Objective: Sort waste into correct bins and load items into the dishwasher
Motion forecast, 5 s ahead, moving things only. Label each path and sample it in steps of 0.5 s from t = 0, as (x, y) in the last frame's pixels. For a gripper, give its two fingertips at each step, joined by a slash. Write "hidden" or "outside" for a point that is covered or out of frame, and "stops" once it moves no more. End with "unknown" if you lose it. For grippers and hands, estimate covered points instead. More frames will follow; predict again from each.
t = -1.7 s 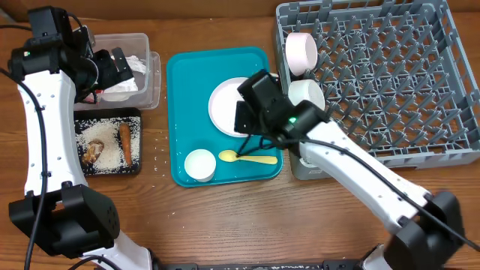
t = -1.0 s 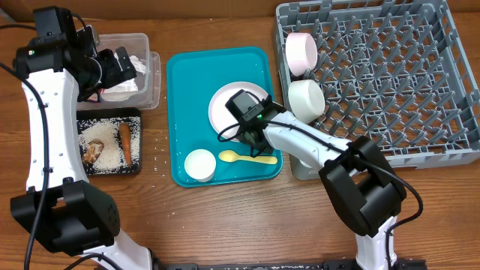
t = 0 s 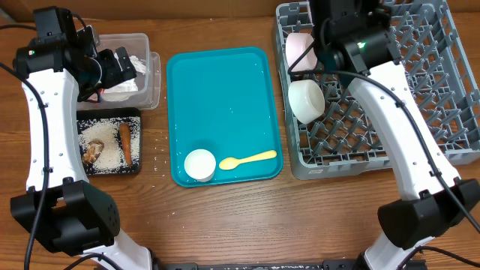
pink plate: (337, 16) (351, 30) (353, 46) (347, 61) stops
yellow spoon: (247, 160) (247, 160) (247, 160) (247, 160) (247, 160) (250, 146) (253, 131) (256, 117) (323, 137) (338, 157) (341, 158)
robot's left gripper: (101, 87)/(135, 70) (101, 87)/(135, 70) (101, 87)/(135, 70) (101, 84)/(134, 66) (101, 84)/(135, 66) (101, 84)/(135, 66) (101, 84)/(135, 66) (101, 84)/(135, 66) (101, 84)/(135, 66) (101, 83)/(135, 66) (158, 101)/(179, 97)
robot's right gripper: (380, 11)/(380, 11) (389, 38)/(389, 38) (360, 54)/(388, 54) (288, 72)/(323, 75) (230, 146)/(249, 155) (234, 166)/(242, 170) (237, 160)/(238, 160) (260, 105)/(261, 106) (352, 131)/(352, 132) (352, 141)/(357, 154) (326, 83)/(358, 102)

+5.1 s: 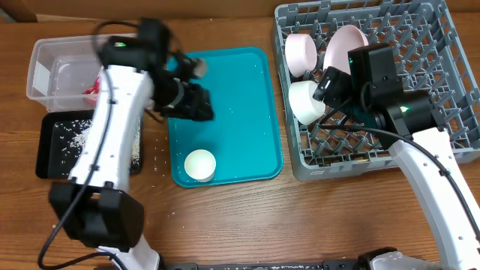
white cup: (200, 165) (199, 164) (199, 164) (201, 163) (208, 153) (219, 119) (231, 85) (238, 83) stops
robot's left gripper: (192, 115)/(213, 117) (188, 162)/(209, 165) (195, 149)/(215, 152) (180, 146)/(200, 148) (196, 156)/(197, 156) (218, 89)/(218, 89) (222, 79)/(222, 79) (234, 87)/(234, 87) (234, 85)/(234, 85) stops
robot's right gripper: (321, 84)/(355, 100) (319, 87)/(354, 100) (318, 86)/(353, 100) (317, 86)/(351, 100) (313, 88)/(347, 100) (256, 69)/(278, 63) (249, 91)/(254, 69) (248, 90)/(249, 73) (248, 94)/(249, 74) (247, 97)/(248, 75) (245, 96)/(245, 78)

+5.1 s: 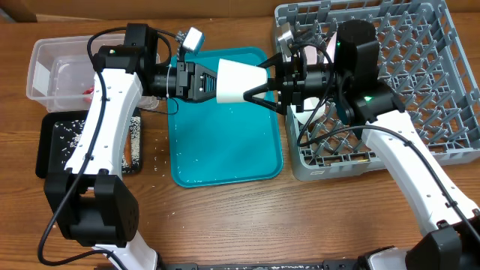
white cup: (241, 82) (319, 51) (338, 90) (340, 113) (340, 121) stops
robot's left gripper: (234, 84)/(234, 83) (232, 82)/(234, 81) (216, 83)/(228, 86) (211, 86)/(239, 96) (209, 85)/(238, 96) (208, 84)/(238, 95) (208, 84)/(237, 95) (208, 84)/(237, 95) (208, 84)/(237, 95) (202, 87)/(232, 98) (155, 66)/(196, 84)
robot's right gripper: (246, 96)/(246, 77) (321, 60)/(329, 59) (334, 97)/(357, 103) (331, 114)/(354, 119) (329, 101)/(368, 111) (360, 104)/(408, 117) (426, 130)/outside (351, 148)/(392, 144) (346, 152)/(385, 148) stops

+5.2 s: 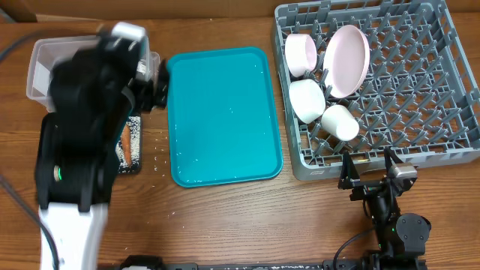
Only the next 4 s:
robot's left gripper: (111, 52)/(163, 63) (130, 144)/(174, 150) (138, 156)/(178, 161) stops

